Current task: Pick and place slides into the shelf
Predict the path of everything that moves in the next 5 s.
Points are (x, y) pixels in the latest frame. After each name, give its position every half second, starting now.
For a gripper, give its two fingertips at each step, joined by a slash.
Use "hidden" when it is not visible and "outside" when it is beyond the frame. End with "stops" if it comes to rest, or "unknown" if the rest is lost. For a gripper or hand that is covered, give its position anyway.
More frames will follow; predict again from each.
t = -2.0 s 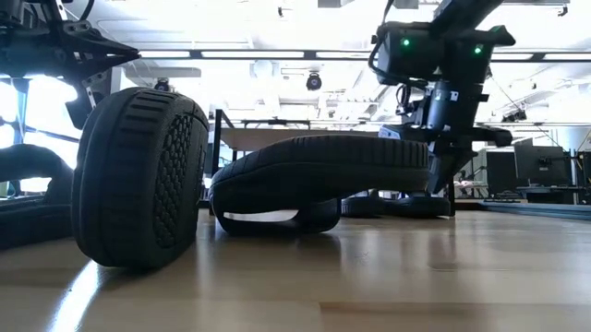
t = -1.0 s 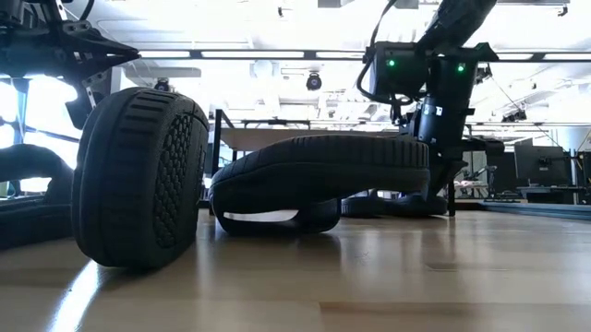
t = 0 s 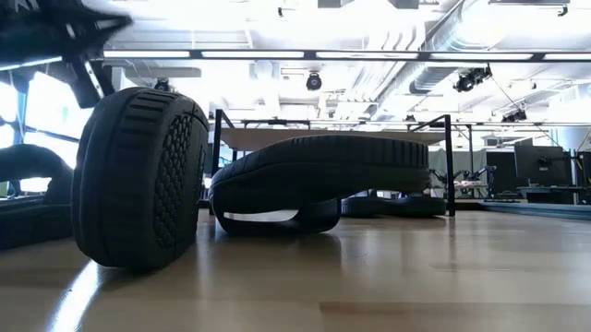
black slide sandal: (319, 181) (319, 181) (319, 181) (319, 181) (318, 181) (316, 180) (314, 181) (309, 188) (309, 193) (306, 192) (303, 191)
robot's left gripper: (126, 6)/(126, 6) outside outside outside outside outside outside outside stops
robot's right gripper: outside outside outside outside (437, 104)/(400, 74) (389, 146)/(366, 110) (403, 176)/(370, 139) (359, 185)/(341, 148) (377, 214)/(354, 171) (346, 241)/(335, 199) (339, 205)/(339, 203)

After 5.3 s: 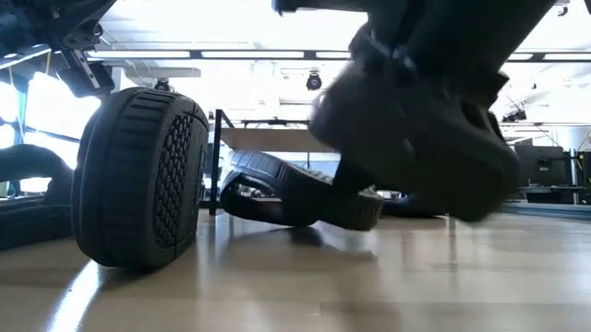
black slide sandal: (301, 190) (288, 189) (288, 189) (287, 188) (288, 186) (295, 173) (302, 161) (329, 144) (386, 120) (443, 97) (426, 73)
black slide sandal: (140, 178) (140, 178) (140, 178) (140, 178) (140, 178) (140, 178) (140, 178) (145, 178) (157, 179) (169, 180) (158, 179)
robot's right gripper: (343, 193)/(343, 193) (353, 70)/(353, 70) (378, 97)/(380, 82) (385, 193)/(372, 140) (339, 197)/(333, 147) (300, 207)/(301, 159) (302, 175)/(306, 162) (301, 64)/(306, 62) outside outside outside

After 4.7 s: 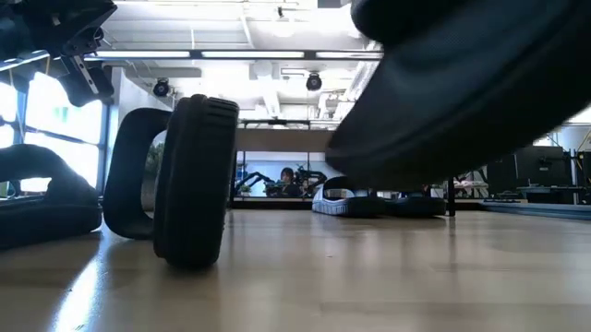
black slide sandal: (466, 88) (399, 64) (332, 40) (287, 28) (328, 69) (368, 109) (399, 143) (417, 167) (422, 178) (420, 190) (420, 207)
black slide sandal: (174, 180) (148, 178) (122, 177) (101, 175) stops
robot's left gripper: outside outside outside (51, 54)/(51, 54) (56, 115)/(56, 115) (57, 112)/(57, 112) (52, 111)/(52, 111) stops
robot's right gripper: outside outside outside outside outside outside (540, 60)/(568, 77) outside outside outside outside

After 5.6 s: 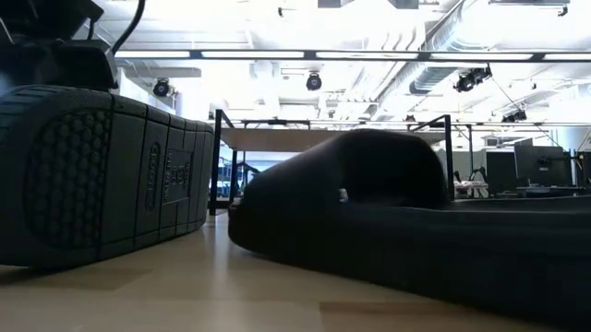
black slide sandal: (420, 229) (414, 231) (414, 231) (414, 231) (414, 231) (414, 231) (414, 231) (414, 231) (414, 231) (414, 231) (409, 232)
black slide sandal: (99, 175) (99, 175) (99, 175) (99, 175) (99, 175) (99, 175) (98, 173) (97, 160) (106, 140) (162, 39) (209, 33)
robot's left gripper: (25, 99)/(25, 99) (4, 55)/(4, 54) outside outside (69, 67)/(56, 63) (114, 88)/(76, 82) (148, 121)/(130, 119) (156, 131)/(147, 132) (161, 122)/(161, 122) (199, 5)/(199, 4) outside

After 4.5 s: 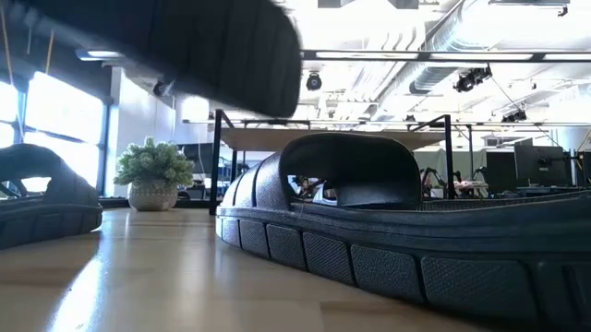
black slide sandal: (414, 231) (409, 232) (403, 231) stops
black slide sandal: (162, 39) (209, 33) (245, 28) (218, 33) (187, 21) (179, 9) (185, 7) (186, 5) (187, 2) (189, 1) hidden
robot's left gripper: (199, 5)/(199, 4) outside outside (267, 7)/(267, 7) outside outside outside outside outside outside outside
robot's right gripper: outside outside (446, 243)/(446, 243) (408, 20)/(408, 20) outside outside outside outside/(346, 7) (333, 2)/(336, 5) (337, 3)/(339, 6) outside

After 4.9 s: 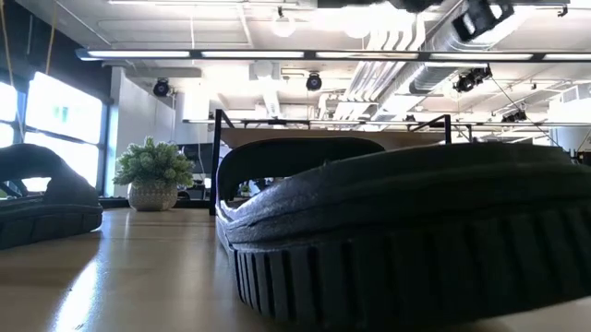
black slide sandal: (401, 231) (401, 231) (394, 231) (386, 231) (380, 232) stops
black slide sandal: hidden (574, 57) (554, 104) (533, 151) (518, 193) (521, 210) stops
robot's left gripper: outside outside outside (40, 20)/outside (54, 17)/outside (62, 19)/outside (108, 31)/(74, 11) (133, 33)/(106, 14) outside (294, 33)/(277, 16) (295, 114)/(273, 138)
robot's right gripper: outside outside (546, 97)/(547, 99) (479, 151)/(481, 158) (435, 158)/(445, 174) (417, 145)/(436, 167) (373, 40)/(377, 45) outside (497, 15)/(494, 27) (565, 31)/(554, 47) (565, 42)/(553, 55)

